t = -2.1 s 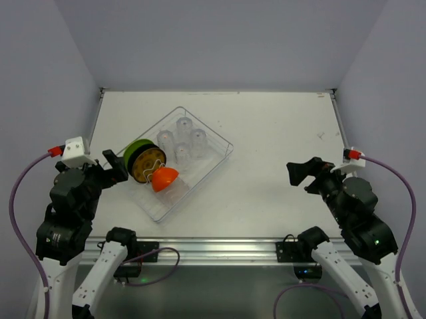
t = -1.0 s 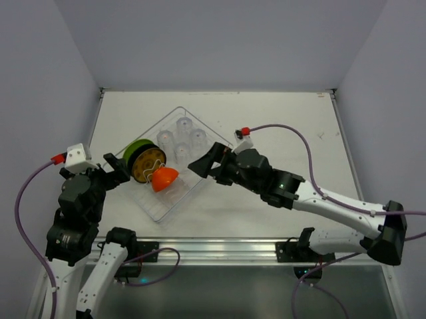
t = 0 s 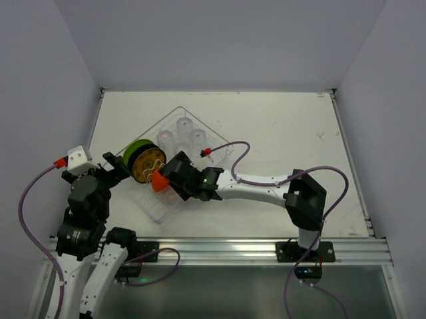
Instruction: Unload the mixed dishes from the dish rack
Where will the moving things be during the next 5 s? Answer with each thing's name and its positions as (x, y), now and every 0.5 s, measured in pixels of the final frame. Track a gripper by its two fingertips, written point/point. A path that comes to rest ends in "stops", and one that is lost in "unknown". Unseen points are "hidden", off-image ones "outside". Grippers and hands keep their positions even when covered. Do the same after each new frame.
orange bowl: (164, 179) (164, 179) (164, 179) (164, 179) (163, 178) (161, 178) (160, 177) (161, 177) (161, 177) (160, 175) (158, 171)
robot's right gripper: (160, 170)/(175, 186) (155, 168)/(168, 185) (151, 166)/(163, 181) (153, 169)/(162, 179) (157, 172)/(162, 179) (155, 174)/(158, 178) (154, 175)/(156, 178) (155, 175)/(157, 177) (154, 175)/(155, 176) (153, 174)/(154, 175) (152, 170)/(152, 170)

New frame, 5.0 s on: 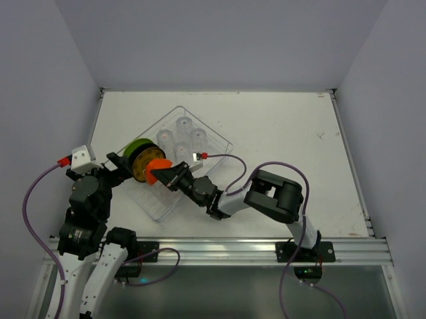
orange bowl: (158, 171) (155, 169) (157, 164) (187, 159) (244, 181) (257, 187) (259, 183) (259, 180) (262, 171) (266, 154) (259, 139)
robot's left gripper: (99, 166)/(125, 156) (99, 166)/(124, 156) (98, 166)/(124, 156) (124, 132)/(149, 132) (198, 146)/(218, 154) (238, 164)/(257, 176) (238, 170)/(254, 180) (249, 176)/(249, 177) (251, 168)/(252, 168) (258, 146)/(258, 146) (250, 137)/(251, 137)
robot's right gripper: (151, 170)/(152, 171) (149, 169)/(150, 169) (150, 173)/(151, 172) (182, 173)/(183, 171) (239, 201)/(240, 200) (253, 204)/(253, 203) (256, 199)/(256, 197) (250, 199)/(253, 193) (254, 200)/(273, 178) (282, 170)/(306, 161) (278, 172)/(302, 165)

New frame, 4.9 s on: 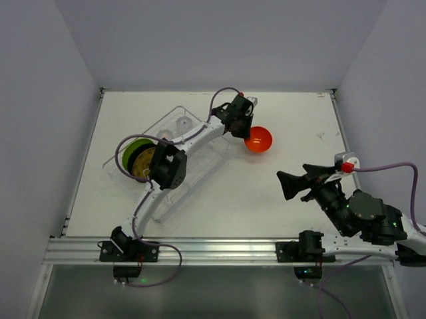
robot's left gripper: (250, 137)/(250, 137) (248, 138)/(251, 139) (243, 124)/(262, 128) (192, 76)/(216, 74) (121, 130)/(149, 127) (130, 150)/(154, 155) (137, 155)/(149, 159) (138, 160)/(143, 162) (143, 159)/(145, 160) (143, 155)/(144, 156) (140, 148)/(141, 149)
robot's right gripper: (278, 171)/(302, 164) (277, 174)/(300, 168) (278, 173)/(300, 166) (272, 149)/(297, 150) (258, 148)/(278, 152) (263, 156)/(283, 156) (260, 162)/(278, 160) (259, 165)/(277, 161) (261, 165)/(279, 161) stops

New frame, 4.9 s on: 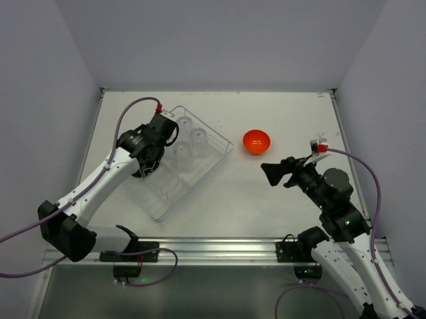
yellow patterned plate: hidden (168, 136) (207, 162) (220, 170) (223, 172) (234, 165) (288, 152) (304, 150) (304, 147) (301, 152) (300, 152)
robot's left gripper: (140, 149)/(141, 150) (152, 139)/(154, 139) (201, 170)/(202, 170) (207, 174)/(208, 174) (210, 178)/(211, 178) (203, 169)/(214, 170) (168, 157)/(188, 157) (153, 164)/(176, 166) (147, 163)/(171, 163) (140, 161)/(165, 157) (132, 147)/(160, 151)
robot's right gripper: (263, 164)/(281, 161) (258, 165)/(274, 160) (238, 168)/(249, 163) (235, 168)/(244, 165) (238, 166)/(238, 166) (247, 162)/(248, 162) (303, 154)/(303, 154) (313, 164)/(313, 164) (313, 155)/(314, 156) (307, 152)/(313, 164) (298, 134)/(311, 147)

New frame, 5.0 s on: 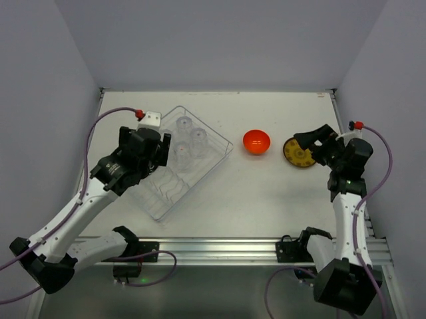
black plate: hidden (144, 161) (144, 161) (144, 161) (149, 154) (157, 142) (180, 146) (213, 163) (221, 173) (227, 172) (237, 165)
robot's left gripper: (132, 147)/(159, 151) (126, 147)/(148, 155) (132, 149)/(145, 155) (137, 150)/(139, 151) (138, 149)/(140, 150) (138, 142)/(139, 143) (168, 146)/(169, 146) (198, 168)/(199, 168) (206, 178)/(206, 178) (206, 179)/(207, 178) (189, 166)/(205, 167)
robot's right gripper: (296, 135)/(309, 146) (278, 149)/(291, 153) (274, 151)/(286, 154) (273, 151)/(286, 154) (273, 151)/(285, 154) (273, 151)/(285, 154) (259, 159)/(266, 157) (235, 168)/(245, 162) (236, 163)/(239, 161) (238, 164)/(238, 164) (252, 159)/(253, 159)

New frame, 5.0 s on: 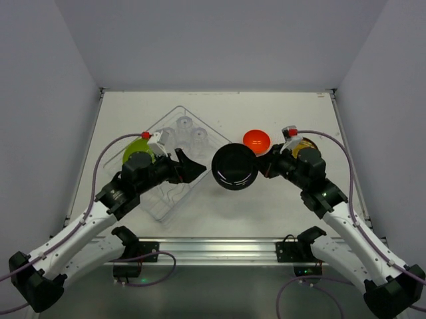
black plate: (235, 166) (296, 138) (301, 150) stops
robot's left gripper: (189, 166)/(205, 167) (148, 164)/(170, 167) (138, 172)/(161, 172) (138, 172)/(161, 172) (140, 171)/(163, 171) (134, 162)/(160, 161) (129, 140)/(153, 149) (125, 141)/(141, 150) (128, 146)/(132, 148) stops
robot's right gripper: (253, 159)/(253, 159) (311, 146)/(311, 146) (315, 161)/(315, 161) (317, 154)/(317, 156) (310, 144)/(317, 162) (284, 135)/(300, 144) (277, 153)/(294, 158) (276, 152)/(292, 157) stops

